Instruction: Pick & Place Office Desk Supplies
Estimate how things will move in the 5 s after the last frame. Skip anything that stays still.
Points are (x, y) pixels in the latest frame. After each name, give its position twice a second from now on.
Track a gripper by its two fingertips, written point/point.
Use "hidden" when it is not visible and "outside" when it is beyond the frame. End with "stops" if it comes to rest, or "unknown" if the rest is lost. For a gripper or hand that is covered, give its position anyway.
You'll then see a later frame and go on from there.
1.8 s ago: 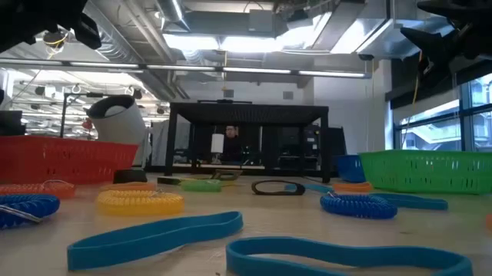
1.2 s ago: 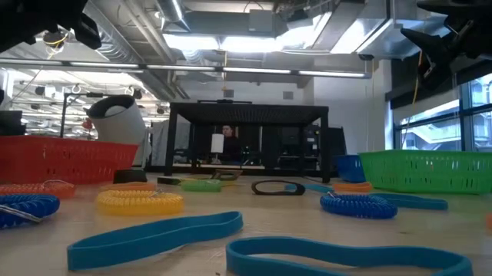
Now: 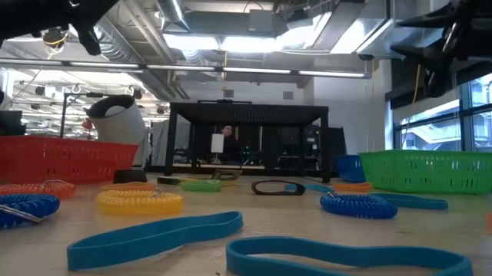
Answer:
robot's right gripper: (397, 24)/(391, 46) (407, 9)/(400, 33) outside outside outside outside (403, 62)/(404, 64) (370, 102)/(371, 103) (370, 139)/(372, 139) (369, 160)/(371, 160) (370, 157)/(384, 154)

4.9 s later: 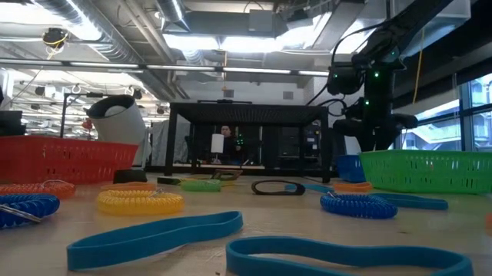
robot's right gripper: (367, 161)/(379, 159) (365, 117)/(379, 121) (462, 64)/(467, 82) outside outside outside outside outside outside outside (403, 34)/(403, 36)

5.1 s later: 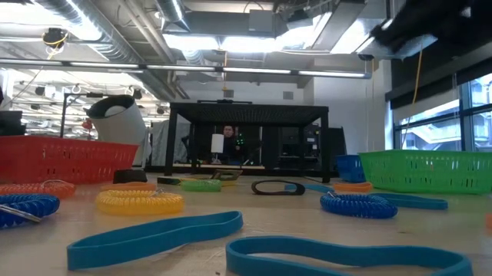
robot's right gripper: (382, 47)/(383, 48) (379, 105)/(380, 105) (369, 140)/(370, 140) (366, 152)/(374, 151) (370, 128)/(384, 129) (447, 75)/(452, 87) outside outside outside outside outside

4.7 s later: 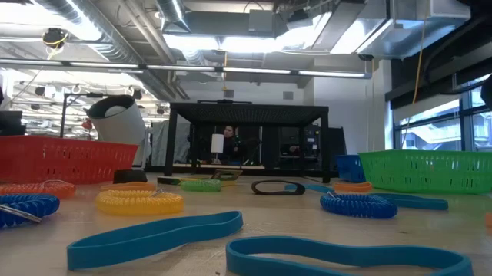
dark rubber band: hidden (369, 74) (368, 97) (366, 127) hidden hidden hidden hidden hidden hidden hidden
robot's right gripper: outside (436, 88)/(436, 89) (376, 92)/(376, 92) (377, 119)/(377, 119) (375, 143)/(378, 142) (367, 135)/(383, 133) (361, 99)/(375, 104) (377, 62)/(385, 75) outside outside/(471, 202) (488, 236)/(461, 227)

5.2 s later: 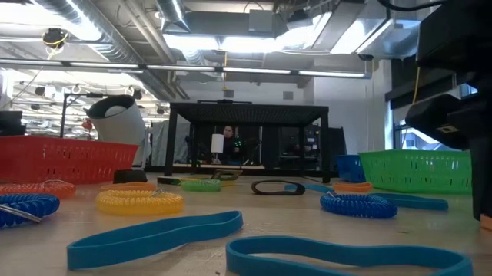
orange rubber band: (487, 222) (449, 187) (410, 151) (372, 115) hidden hidden hidden hidden hidden hidden hidden
robot's right gripper: (484, 235)/(479, 233) (422, 93)/(422, 93) (375, 76)/(375, 76) (379, 109)/(380, 109) (378, 141)/(378, 141) (375, 145)/(383, 143) (365, 113)/(378, 115) (374, 80)/(382, 90) (392, 132)/(390, 138) (374, 190)/(371, 186) (377, 206)/(372, 203)

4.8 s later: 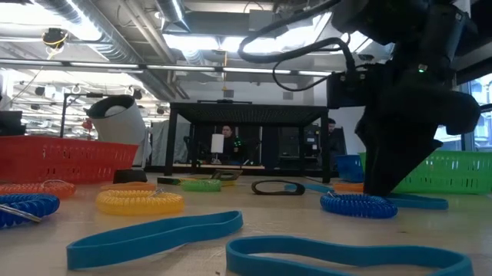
teal rubber band: (408, 201) (410, 201) (347, 96) (363, 91) (372, 130) hidden hidden hidden hidden hidden hidden
robot's left gripper: outside outside outside outside outside outside outside outside outside (23, 109)/outside outside
robot's right gripper: (376, 206)/(370, 200) (375, 203)/(374, 203) (336, 81)/(336, 82) (362, 77)/(362, 77) (378, 120)/(378, 120) (375, 145)/(380, 143) (368, 123)/(382, 124) (343, 73)/(351, 81) (329, 47)/(337, 59) (334, 56)/(343, 68) (338, 61)/(346, 74)

